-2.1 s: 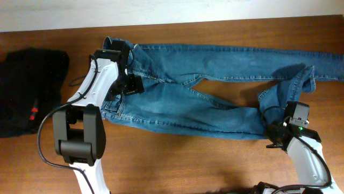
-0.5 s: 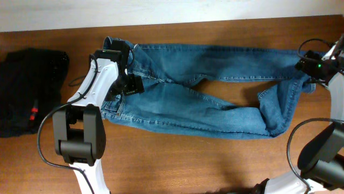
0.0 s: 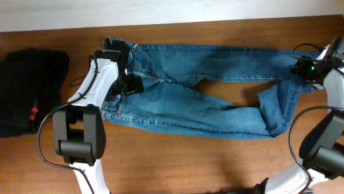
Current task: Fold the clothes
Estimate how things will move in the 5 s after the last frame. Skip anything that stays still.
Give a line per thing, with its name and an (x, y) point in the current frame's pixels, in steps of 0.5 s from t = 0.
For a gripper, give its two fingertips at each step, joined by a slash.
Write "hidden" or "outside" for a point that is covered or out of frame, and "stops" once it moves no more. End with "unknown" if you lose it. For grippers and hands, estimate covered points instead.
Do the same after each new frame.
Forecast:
blue jeans: (215, 88) (215, 88) (215, 88) (215, 88) (215, 88) (216, 87) (219, 85) (221, 85) (221, 85) (224, 85) (225, 86)
robot's right gripper: (293, 69)/(309, 80) (294, 73)/(305, 80) (299, 75)/(302, 78) (298, 74)/(305, 78) (299, 76)/(303, 79) (303, 75)/(303, 76) outside outside outside outside (343, 103)/outside

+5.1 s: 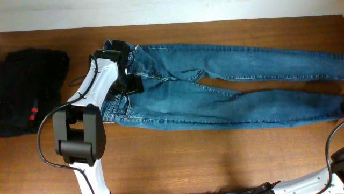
robot's left gripper: (115, 99)/(139, 93) (115, 99)/(139, 93) (115, 99)/(139, 93) (115, 99)/(139, 93) (115, 99)/(139, 93) (115, 99)/(139, 93) (115, 99)/(139, 93) (115, 99)/(139, 93) (116, 94)/(139, 87) (98, 92)/(123, 91) (117, 86)/(128, 88)
robot's right gripper: (343, 105)/outside outside (341, 84)/(341, 85) (343, 89)/(343, 89) outside outside outside (328, 113)/(328, 113) (273, 80)/(288, 90) (252, 84)/(271, 92) (250, 88)/(273, 99)

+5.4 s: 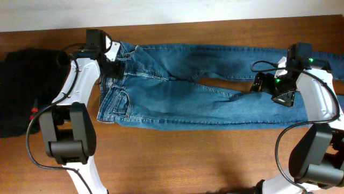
blue jeans: (225, 86) (225, 86) (223, 86) (213, 85) (203, 85) (203, 85) (203, 85) (203, 85) (203, 86) (202, 90) (200, 94)
robot's left gripper: (106, 67)/(123, 71) (116, 65)/(132, 68) (126, 67)/(126, 67) (104, 60)/(104, 60) (88, 69)/(103, 67) (77, 77)/(95, 71) (92, 94)/(104, 90) (102, 102)/(102, 102) (102, 113)/(102, 113) (101, 122)/(101, 122) (98, 123)/(98, 123)

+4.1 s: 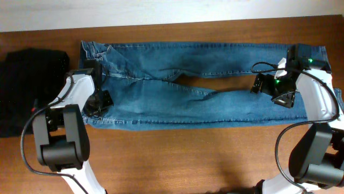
blue jeans: (203, 86) (201, 91) (200, 94) stops
robot's left gripper: (101, 116)/(101, 116) (100, 124)/(100, 124) (93, 105)/(93, 105) (94, 69)/(94, 69) (105, 78)/(105, 78) (108, 82)/(108, 82) (108, 83)/(108, 83) (108, 83)/(108, 83) (107, 84)/(107, 84) (105, 78)/(105, 78) (105, 80)/(105, 80)
robot's right gripper: (251, 91)/(274, 102) (251, 91)/(274, 102) (251, 91)/(274, 102) (251, 91)/(274, 102) (255, 69)/(278, 77) (240, 65)/(263, 63) (242, 58)/(264, 53) (259, 66)/(268, 64) (285, 70)/(285, 70) (289, 53)/(289, 53) (259, 58)/(259, 58)

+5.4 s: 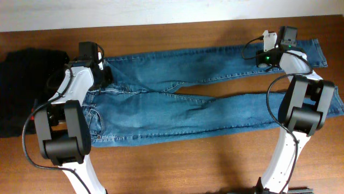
robot's left gripper: (105, 82)/(105, 82) (102, 84)/(102, 84) (98, 62)/(100, 61) (98, 67)/(111, 64) (84, 74)/(101, 67) (101, 75)/(101, 74) (93, 78)/(94, 77) (81, 80)/(93, 76) (68, 60)/(83, 54) (72, 68)/(89, 62) (70, 80)/(91, 72)
robot's right gripper: (260, 59)/(260, 59) (281, 63)/(281, 63) (280, 56)/(292, 57) (279, 56)/(293, 58) (278, 56)/(294, 58) (277, 56)/(294, 59) (278, 57)/(295, 59) (277, 59)/(295, 61) (295, 61)/(317, 70) (318, 80)/(338, 96) (325, 97)/(343, 117)

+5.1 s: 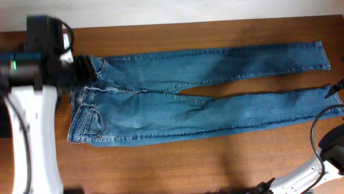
blue jeans: (201, 94) (201, 94) (201, 94) (201, 94) (201, 94) (201, 94) (201, 94) (201, 94) (201, 94) (200, 90) (198, 83)
robot's left gripper: (72, 84)/(94, 76) (80, 139)/(104, 123) (73, 151)/(91, 129) (81, 154)/(96, 132) (84, 151)/(97, 130) (84, 147)/(96, 128) (84, 144)/(94, 128) (85, 143)/(93, 129) (89, 136)/(89, 136) (83, 124)/(83, 123) (75, 106)/(75, 106)
robot's right gripper: (326, 97)/(343, 118) (329, 94)/outside (299, 112)/(313, 134) (302, 111)/(318, 132) (315, 107)/(331, 129) (311, 105)/(326, 127) (312, 106)/(327, 127) (310, 108)/(324, 128) (314, 117)/(314, 117) (321, 109)/(322, 109) (330, 87)/(330, 87)

